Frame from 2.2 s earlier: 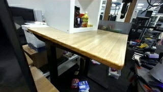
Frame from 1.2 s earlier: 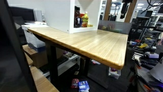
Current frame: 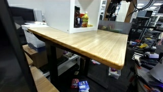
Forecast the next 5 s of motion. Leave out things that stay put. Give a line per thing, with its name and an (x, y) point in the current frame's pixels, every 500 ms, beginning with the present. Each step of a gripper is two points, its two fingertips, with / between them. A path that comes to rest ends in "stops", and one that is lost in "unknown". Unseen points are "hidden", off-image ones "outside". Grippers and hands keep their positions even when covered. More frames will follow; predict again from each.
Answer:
gripper: (110, 18)/(106, 18) (104, 15)/(101, 15) (100, 13)/(98, 14) (98, 13)/(98, 14) (93, 15)/(93, 16) (89, 15)/(89, 19) (88, 17)/(90, 22) (86, 14)/(89, 20) (85, 15)/(87, 21) (82, 15)/(85, 22) (81, 18)/(84, 25)

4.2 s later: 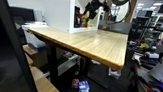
SPAM can: (84, 22) (84, 22) (83, 22) (83, 22) (85, 22) (90, 23) (94, 24) (98, 24) (101, 24) (104, 22) (104, 17)
gripper: (84, 15)/(86, 21) (81, 16)/(84, 23) (81, 19)/(84, 25) (81, 21)/(84, 25) (84, 22)/(86, 25) (88, 23)/(92, 26) (93, 25)/(97, 27) (98, 25)/(103, 26) (101, 25)/(106, 26) (102, 24)/(106, 26) (102, 23)/(106, 25)

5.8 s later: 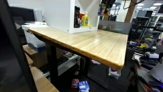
gripper: (102, 12)/(105, 13) (104, 0)/(107, 1) outside outside outside outside outside outside outside outside outside

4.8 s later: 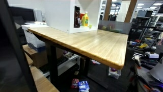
gripper: outside outside outside outside outside outside outside outside outside (99, 9)/(97, 10) (97, 15)/(96, 18)

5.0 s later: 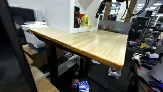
gripper: (97, 15)/(96, 18) (95, 17)/(95, 19) (95, 19)/(95, 19) (96, 22)/(96, 22) (95, 25)/(95, 25) (93, 26)/(93, 26) (90, 26)/(90, 26) (91, 27)/(91, 27) (92, 25)/(92, 25) stops

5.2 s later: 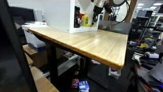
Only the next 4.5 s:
gripper: (92, 24)/(92, 24) (93, 24)/(93, 24) (93, 24)/(93, 24) (93, 24)/(93, 24) (93, 23)/(93, 23) (92, 20)/(92, 20) (89, 20)/(89, 20) (86, 21)/(86, 21) (82, 20)/(83, 23) (80, 20)/(81, 24)

